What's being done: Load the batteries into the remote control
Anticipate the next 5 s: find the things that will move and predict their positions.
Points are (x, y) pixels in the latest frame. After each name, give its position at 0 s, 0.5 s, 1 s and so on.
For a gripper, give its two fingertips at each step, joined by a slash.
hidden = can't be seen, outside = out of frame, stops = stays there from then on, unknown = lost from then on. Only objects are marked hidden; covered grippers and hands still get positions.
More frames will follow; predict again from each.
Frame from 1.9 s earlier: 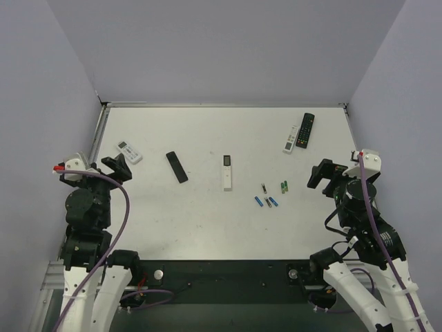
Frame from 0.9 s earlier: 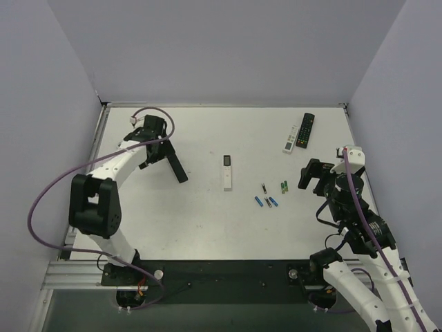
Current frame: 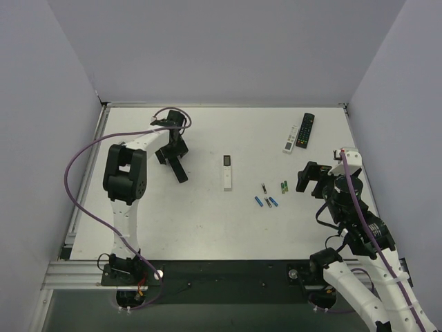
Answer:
black remote control: (177, 167) (178, 172) (197, 161) (218, 145) (226, 141) (225, 143) (224, 151) (222, 161) (220, 163) (216, 166) (213, 165)
black battery cover: (181, 176) (182, 180) (201, 173) (221, 161) (229, 157) (229, 160) (229, 168) (228, 176) (227, 177) (224, 180) (222, 178)
robot's left gripper: (165, 164)/(180, 157) (169, 167)/(177, 163) (187, 157)/(195, 152) (216, 133)/(220, 130) (224, 127)/(227, 126) (223, 130)/(225, 130) (209, 135)/(221, 137) (212, 150)/(228, 147) (220, 153)/(221, 153) (212, 158)/(214, 158) (209, 158)/(211, 157)
robot's right gripper: (299, 172)/(329, 175) (291, 175)/(321, 175) (261, 180)/(283, 177) (236, 168)/(245, 167) (226, 167)/(228, 166) (223, 172)/(223, 171) (224, 179)/(228, 175) (225, 187)/(232, 181) (225, 187)/(232, 181) (217, 182)/(233, 168) (214, 183)/(228, 171)

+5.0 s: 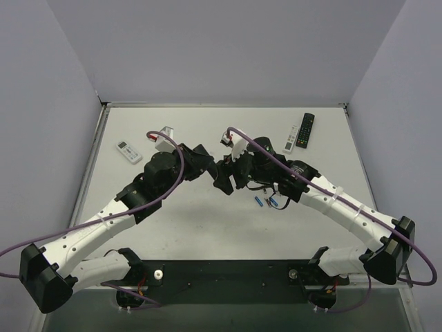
black remote control: (213, 165) (212, 164) (207, 159) (186, 144) (178, 164) (176, 186) (177, 194) (181, 199) (190, 212) (191, 208) (192, 206)
black battery cover: (222, 178) (221, 176) (221, 177) (226, 191) (232, 201) (239, 207) stops
robot's left gripper: (209, 158)/(211, 157) (210, 157)/(211, 156) (206, 153)/(208, 152) (181, 138)/(183, 136) (174, 155)/(176, 153) (174, 178)/(176, 177) (176, 185)/(177, 185) (181, 190)/(183, 190) (191, 202)/(192, 202) (192, 199)/(193, 199) (193, 197)/(195, 197)
robot's right gripper: (215, 183)/(227, 171) (214, 183)/(223, 174) (214, 178)/(221, 171) (222, 194)/(228, 187) (229, 200)/(236, 194) (235, 207)/(244, 201) (232, 213)/(253, 200) (246, 188)/(271, 184) (272, 187)/(282, 187) (256, 194)/(264, 193) (254, 197)/(260, 195)

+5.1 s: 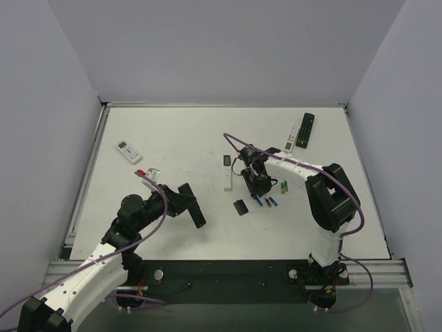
black remote control: (192, 205) (192, 205) (195, 194) (198, 183) (198, 179) (197, 178) (195, 177) (194, 176) (194, 175) (198, 176) (201, 177)
blue battery: (259, 201) (258, 201) (235, 187) (213, 186) (206, 191) (207, 190) hidden hidden hidden hidden (210, 191)
robot's left gripper: (193, 196)/(195, 197) (193, 196)/(194, 196) (194, 185)/(195, 185) (198, 173)/(199, 173) (199, 170)/(199, 169) (198, 169)/(199, 169) (196, 167)/(197, 167) (195, 166)/(195, 165) (195, 165)/(195, 165) (199, 165)/(199, 165) (203, 165)/(204, 165)
robot's right gripper: (254, 198)/(259, 196) (255, 198)/(257, 197) (233, 175)/(236, 174) (207, 179)/(209, 177) (202, 183)/(205, 181) (202, 183)/(205, 181) (202, 185)/(205, 183) (198, 188)/(205, 182) (192, 190)/(205, 177) (201, 184)/(212, 166) (216, 191)/(218, 175)

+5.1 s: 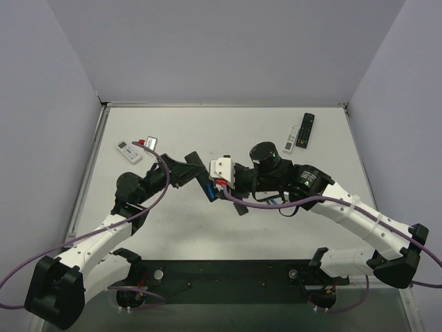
robot's right gripper: (216, 193)/(216, 178) (211, 196)/(210, 185) (210, 194)/(209, 184) (208, 192)/(208, 186) (207, 192)/(207, 188) (209, 196)/(209, 193) (210, 199)/(210, 193) (210, 188)/(221, 172) (202, 175)/(211, 168) (202, 179)/(210, 174) (203, 181)/(208, 178)

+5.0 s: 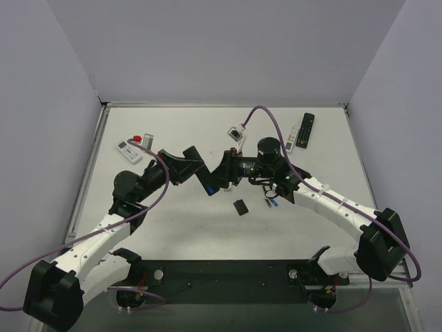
black remote control: (201, 171) (201, 171) (198, 174) (195, 183) (191, 193) (191, 195) (190, 194) (190, 193) (192, 191) (197, 186) (202, 182)
blue battery: (209, 187) (209, 187) (206, 190) (202, 198) (199, 207) (198, 208) (198, 207) (198, 207) (200, 204) (203, 201) (205, 198)
blue battery: (274, 201) (274, 201) (274, 201) (274, 201) (274, 201) (274, 201) (274, 201) (275, 202) (272, 191) (250, 190) (229, 189)
robot's left gripper: (202, 160)/(203, 161) (203, 160)/(204, 161) (201, 161)/(202, 162) (193, 180)/(194, 180) (190, 185)/(192, 185) (190, 186)/(191, 186) (190, 185)/(191, 185) (190, 185)/(192, 184) (192, 182)/(193, 181) (198, 174)/(200, 173) (209, 163)/(210, 162)
robot's right gripper: (203, 181)/(208, 178) (205, 185)/(208, 182) (206, 194)/(214, 188) (231, 183)/(249, 175) (268, 190)/(280, 190) (270, 196)/(275, 196) (270, 198)/(275, 198) (274, 200)/(277, 200) (270, 186)/(273, 185) (230, 173)/(232, 171) (211, 195)/(211, 190)

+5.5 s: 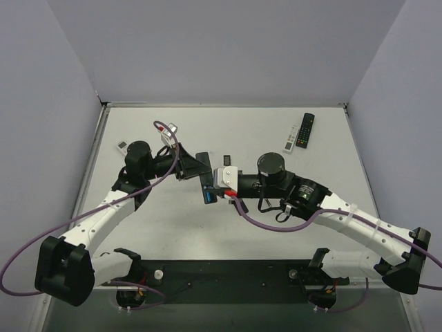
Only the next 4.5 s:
black remote control: (207, 178) (203, 179) (199, 176) (198, 174) (198, 173) (198, 173) (198, 173) (199, 176) stops
blue battery: (208, 196) (208, 194) (206, 188) (205, 185) (205, 184) (205, 184) (205, 184) (206, 188) (205, 191) (204, 192)
robot's left gripper: (210, 169)/(211, 168) (204, 171)/(205, 169) (201, 167)/(200, 165) (200, 166)/(199, 164) (199, 165)/(199, 163) (199, 165)/(198, 163) (199, 165)/(198, 163) (199, 167)/(198, 165) (199, 171)/(199, 170) (197, 170)/(197, 168)
robot's right gripper: (204, 189)/(204, 184) (201, 180)/(203, 176) (205, 182)/(206, 178) (208, 183)/(210, 179) (210, 189)/(212, 183) (210, 190)/(213, 182) (209, 194)/(215, 180) (210, 194)/(222, 170) (221, 181)/(230, 170) (213, 194)/(218, 188)

